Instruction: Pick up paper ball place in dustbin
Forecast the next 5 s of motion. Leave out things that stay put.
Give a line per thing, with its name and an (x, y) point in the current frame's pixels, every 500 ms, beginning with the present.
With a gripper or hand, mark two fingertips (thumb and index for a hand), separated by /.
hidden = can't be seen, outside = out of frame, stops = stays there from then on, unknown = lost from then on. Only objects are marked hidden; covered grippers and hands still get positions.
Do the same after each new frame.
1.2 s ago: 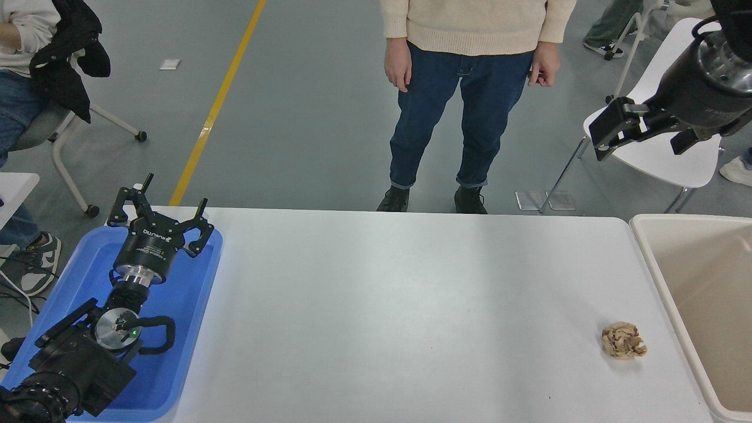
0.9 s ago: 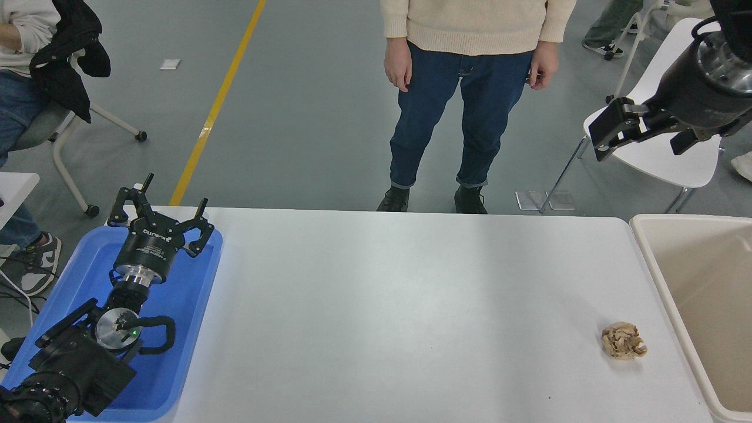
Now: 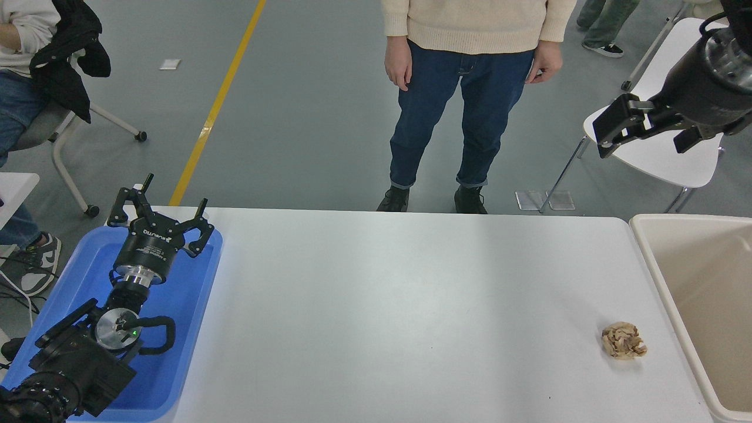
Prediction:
crumpled brown paper ball: (623, 341) (623, 341) (623, 341) (623, 341) (623, 341) (623, 341) (623, 341) (623, 341) (623, 341) (626, 344) (643, 342)
robot's right gripper: (607, 154)/(678, 150) (615, 155)/(687, 152) (620, 189)/(690, 188) (612, 276)/(675, 281) (606, 308)/(659, 313) (623, 332)/(677, 338) (611, 333)/(663, 341) (602, 331)/(652, 340) (610, 338)/(631, 342) (619, 346)/(619, 346) (642, 341)/(642, 341)

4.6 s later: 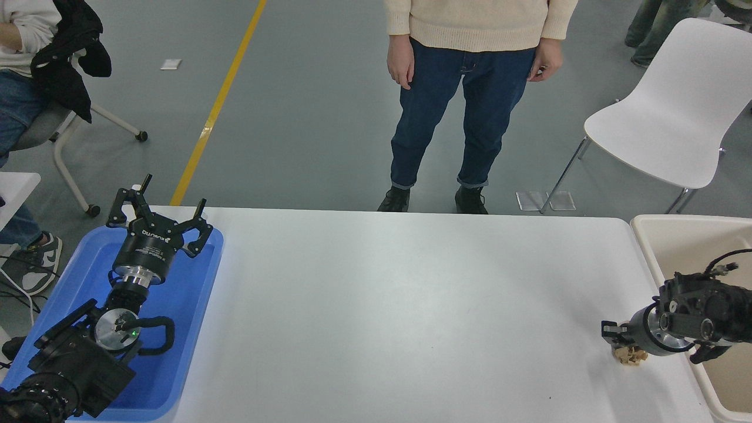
crumpled brown paper ball: (630, 347) (646, 341) (646, 290) (655, 235) (711, 228) hidden hidden hidden (751, 304) hidden (744, 311)
left hand: (410, 81)/(408, 90) (410, 81)/(408, 90) (410, 83)/(408, 91) (409, 83)/(407, 91) (409, 82)/(407, 91) (409, 82)/(407, 91) (409, 81)/(407, 90) (405, 78)/(402, 87) (378, 72)/(376, 80) (360, 64)/(359, 71) (372, 59)/(371, 67)
right hand: (530, 79)/(535, 81) (529, 80)/(533, 82) (535, 81)/(543, 84) (535, 82)/(542, 85) (535, 82)/(541, 86) (534, 81)/(541, 84) (530, 80)/(537, 82) (528, 77)/(532, 82) (503, 71)/(506, 77) (481, 70)/(485, 76) (489, 71)/(495, 74)
robot's right gripper: (623, 346)/(623, 346) (640, 340)/(640, 340) (634, 307)/(634, 307) (642, 222)/(642, 222) (687, 216)/(687, 216) outside outside outside outside outside outside

